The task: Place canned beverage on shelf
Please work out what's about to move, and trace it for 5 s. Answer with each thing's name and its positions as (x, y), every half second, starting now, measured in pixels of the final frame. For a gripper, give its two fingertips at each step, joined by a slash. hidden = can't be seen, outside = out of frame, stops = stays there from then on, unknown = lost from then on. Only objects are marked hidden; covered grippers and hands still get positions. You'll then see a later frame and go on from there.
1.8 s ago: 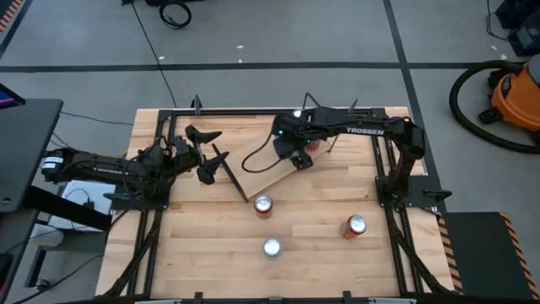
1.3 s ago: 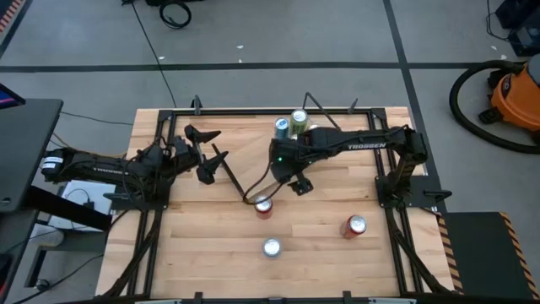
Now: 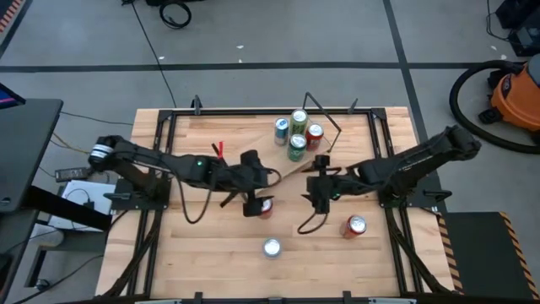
red soda can: (263, 207) hidden hidden (264, 207) (265, 205) hidden hidden (263, 143) stops
robot's left gripper: (272, 172)/(274, 195) (270, 188)/(273, 210) (267, 193)/(269, 213) (265, 194)/(264, 214) (266, 193)/(266, 210) (276, 170)/(279, 188) (265, 143)/(270, 159) (265, 133)/(264, 150) (263, 128)/(263, 144) (264, 128)/(263, 144) (264, 131)/(263, 149)

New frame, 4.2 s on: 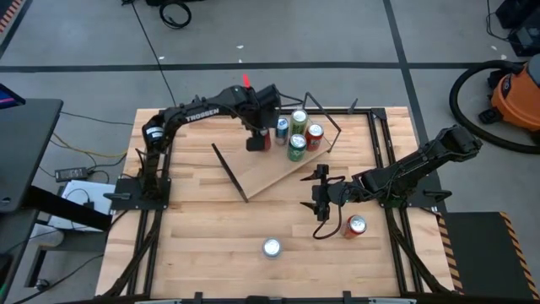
robot's left gripper: (263, 127)/(263, 142) (264, 130)/(262, 147) (265, 130)/(263, 149) (264, 129)/(262, 150) (266, 126)/(263, 148) (273, 147)/(274, 170) (277, 196)/(280, 222) (277, 233)/(281, 259) stops

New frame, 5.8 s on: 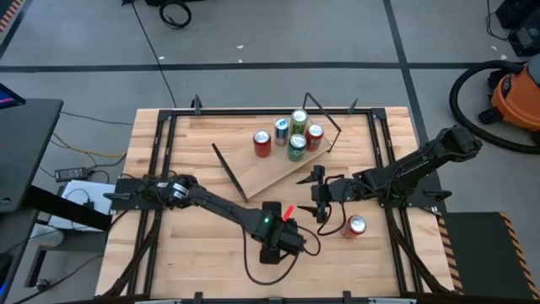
robot's left gripper: (276, 222)/(275, 240) (276, 193)/(275, 211) (278, 169)/(277, 186) (281, 154)/(281, 171) (285, 148)/(285, 165) (285, 154)/(285, 170) (283, 151)/(284, 166) (280, 148)/(281, 167) (279, 146)/(280, 165) (281, 140)/(282, 160) (291, 155)/(291, 176)
robot's right gripper: (297, 206)/(296, 183) (299, 202)/(300, 179) (300, 200)/(302, 178) (302, 202)/(303, 180) (303, 203)/(304, 181) (304, 205)/(305, 183) (304, 206)/(305, 184) (304, 206)/(305, 184) (304, 206)/(305, 184) (304, 206)/(304, 184) (308, 209)/(307, 187)

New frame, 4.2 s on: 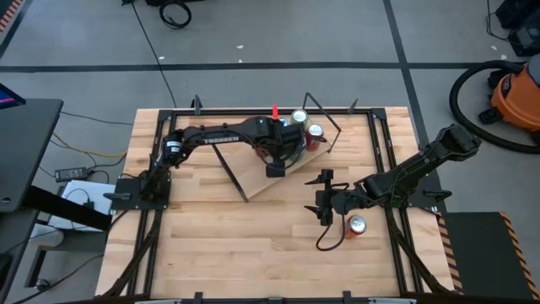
orange-red soda can: (354, 226) (354, 226) (354, 226) (354, 226) (354, 226) hidden hidden (329, 219) (323, 214) (316, 208) (309, 201)
robot's left gripper: (280, 144)/(280, 164) (286, 137)/(287, 158) (289, 170)/(288, 192) (286, 203)/(283, 225) (281, 207)/(276, 228) (285, 205)/(282, 226) (286, 206)/(283, 228) (290, 197)/(286, 220) (285, 196)/(284, 217) (295, 193)/(298, 215) (298, 184)/(303, 205)
robot's right gripper: (304, 206)/(305, 184) (304, 206)/(305, 184) (314, 208)/(313, 185) (333, 220)/(329, 197) (350, 234)/(345, 211) (361, 236)/(354, 214) (356, 236)/(350, 217) (335, 231)/(330, 212) (314, 219)/(311, 199) (306, 210)/(302, 190) (302, 202)/(303, 183)

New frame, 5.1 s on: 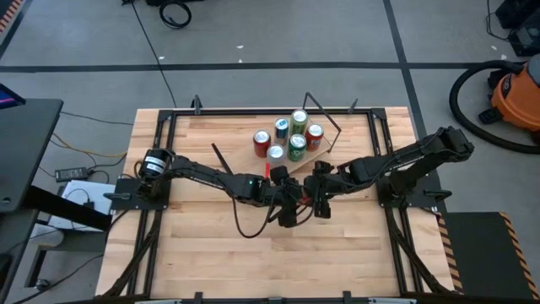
orange-red soda can: (307, 200) (307, 200) (308, 199) (309, 199) (308, 199) (309, 199) (309, 199) (309, 199) (308, 199) (304, 198) (289, 195)
robot's left gripper: (296, 184)/(300, 205) (287, 187)/(291, 208) (288, 188)/(292, 209) (298, 187)/(302, 208) (294, 181)/(300, 203) (299, 172)/(305, 194) (316, 175)/(318, 197) (314, 183)/(317, 203) (314, 186)/(314, 206) (313, 188)/(312, 206) (303, 186)/(304, 203)
robot's right gripper: (305, 203)/(306, 184) (309, 208)/(308, 190) (307, 205)/(305, 182) (316, 199)/(319, 176) (314, 196)/(320, 174) (314, 196)/(320, 174) (320, 198)/(325, 175) (325, 196)/(330, 174) (325, 196)/(330, 175) (324, 197)/(329, 176) (324, 201)/(328, 179)

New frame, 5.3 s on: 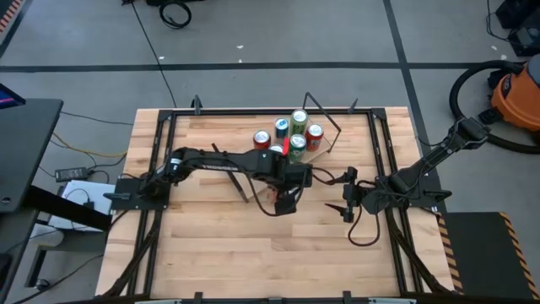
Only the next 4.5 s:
orange-red soda can: (279, 193) (262, 182) (255, 168) (246, 165) (243, 163) (247, 162) (252, 166) stops
robot's left gripper: (289, 180)/(291, 198) (273, 167)/(276, 186) (263, 151)/(266, 169) (253, 149)/(256, 167) (247, 146)/(252, 163) (248, 150)/(252, 166) (256, 154)/(258, 171) (261, 160)/(259, 177) (260, 158)/(258, 178) (259, 149)/(257, 172)

